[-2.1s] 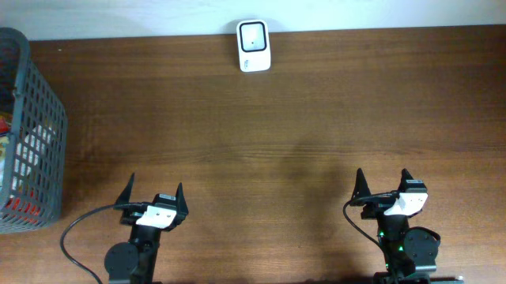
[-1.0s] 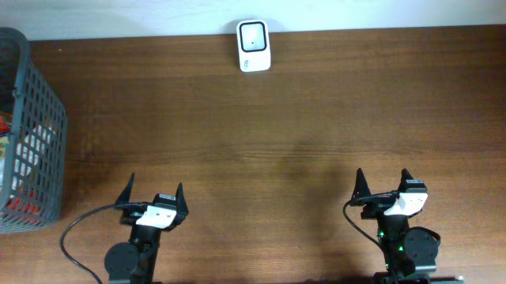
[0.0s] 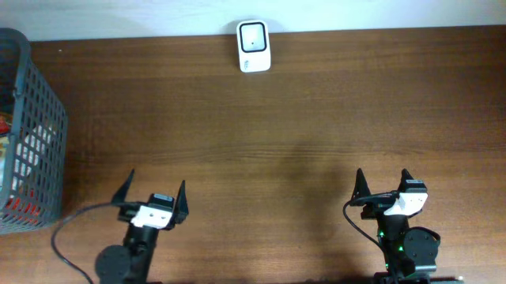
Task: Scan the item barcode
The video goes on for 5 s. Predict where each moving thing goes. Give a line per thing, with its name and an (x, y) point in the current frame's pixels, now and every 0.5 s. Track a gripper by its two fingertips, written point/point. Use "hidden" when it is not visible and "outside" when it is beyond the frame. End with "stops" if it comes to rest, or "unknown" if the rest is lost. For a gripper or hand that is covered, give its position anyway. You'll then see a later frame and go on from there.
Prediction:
white tube with gold cap: hidden hidden hidden hidden hidden (110, 89) (277, 139) (288, 152) stops
robot's left gripper: (136, 170)/(181, 181) (150, 46)/(191, 66) outside (0, 164)/(30, 153) outside (123, 41)/(123, 41) (280, 140)/(288, 143) (26, 31)/(81, 17) outside/(13, 153) (18, 172)/(41, 160) (16, 170)/(37, 155)

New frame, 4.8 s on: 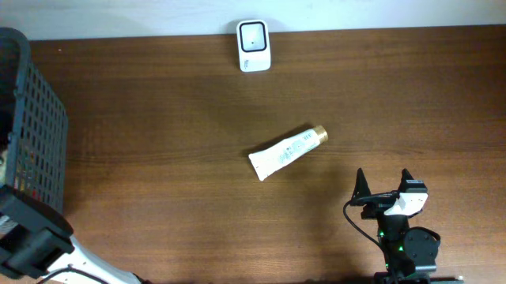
orange spaghetti pack: hidden (2, 125) (50, 91) (98, 58) (196, 114) (213, 140) stops
yellow snack bag: (2, 156) (2, 156) (7, 157) (13, 158) (19, 158) (19, 158) (19, 158) (16, 151) (0, 133) (110, 128) (176, 125)
robot's left gripper: outside/(21, 133) (2, 192)/(28, 174) (2, 171)/(8, 167) (15, 53)/(21, 49) (199, 140)/(205, 140) (112, 49)/(160, 44) outside (10, 207)/(30, 181) outside (126, 98)/(126, 98) (87, 60)/(138, 55)

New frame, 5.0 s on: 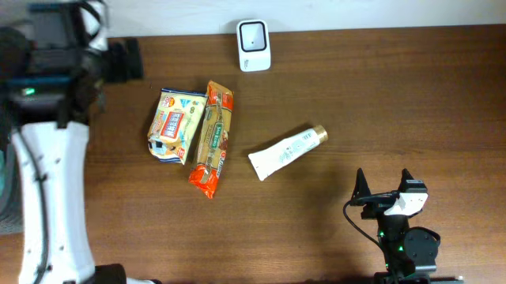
flat teal wipes packet: (0, 172) (0, 172) hidden hidden (138, 139) stops
small green tissue pack: hidden hidden hidden hidden hidden hidden hidden hidden (183, 73) (225, 108) (253, 131)
robot's left gripper: (87, 60)/(138, 55) outside outside/(4, 181) outside (124, 140)/(150, 136) outside outside/(4, 182) outside outside (256, 122)/(256, 122) (118, 40)/(167, 42)

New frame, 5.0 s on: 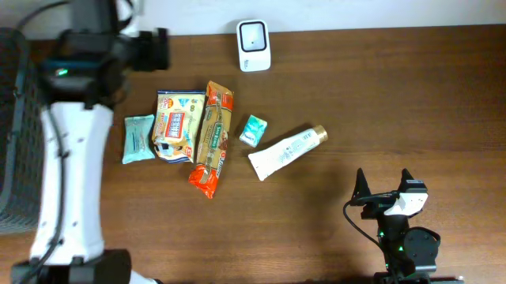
white tube with gold cap: (288, 152) (288, 152) (288, 152) (289, 147) (290, 142) (292, 137) (297, 141) (297, 131) (308, 87) (327, 77) (346, 68)
robot's left gripper: (118, 40)/(167, 42) (2, 62)/(60, 60) stops
robot's right gripper: (361, 170)/(401, 170) (361, 170)/(401, 170) (341, 177)/(378, 165) (294, 151)/(311, 159) (305, 113)/(319, 121) (288, 147)/(290, 148) (293, 146)/(306, 143) (293, 161)/(294, 161) (297, 119)/(298, 119) (274, 48)/(275, 48) (283, 60)/(283, 60)

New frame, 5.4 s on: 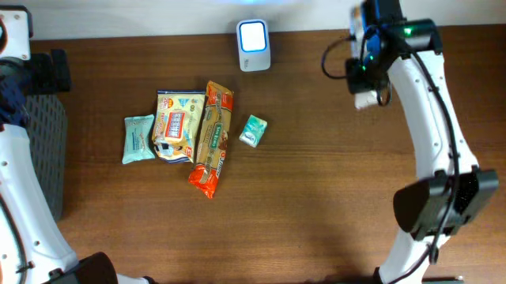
white tube with gold cap: (362, 60) (381, 96) (393, 113) hidden hidden hidden hidden hidden hidden (398, 119) (398, 119)
small green tissue pack: (253, 131) (256, 135) (259, 141) (263, 119) (267, 80) (272, 41) (276, 42) (279, 54) (320, 93) (360, 133) (360, 133)
robot's right gripper: (360, 83)/(361, 83) (339, 110)/(358, 108) (241, 118)/(252, 117) (263, 144)/(275, 140) (271, 113)/(271, 113) (275, 78)/(275, 78) (261, 31)/(262, 31) (266, 35)/(266, 34) (326, 97)/(326, 97) (318, 98)/(342, 101) (196, 125)/(225, 119)

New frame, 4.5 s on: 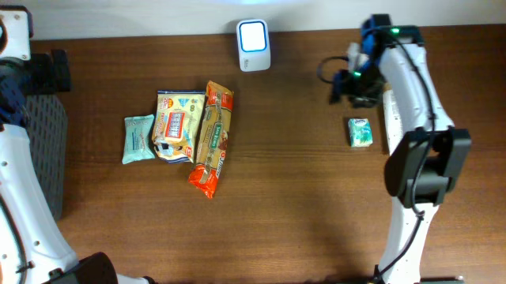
orange spaghetti pack: (213, 140) (213, 140) (240, 152) (270, 154) (274, 149) (273, 148) (274, 150) (272, 146) (268, 124) (265, 67) (276, 32)
robot's right gripper: (318, 98)/(342, 101) (196, 125)/(225, 119) (245, 138)/(247, 138) (281, 141)/(296, 141) (286, 171)/(296, 174) (298, 154)/(298, 154) (270, 171)/(298, 158) (268, 180)/(297, 168) (269, 153)/(272, 152) (295, 70)/(299, 68) (302, 50)/(303, 49)

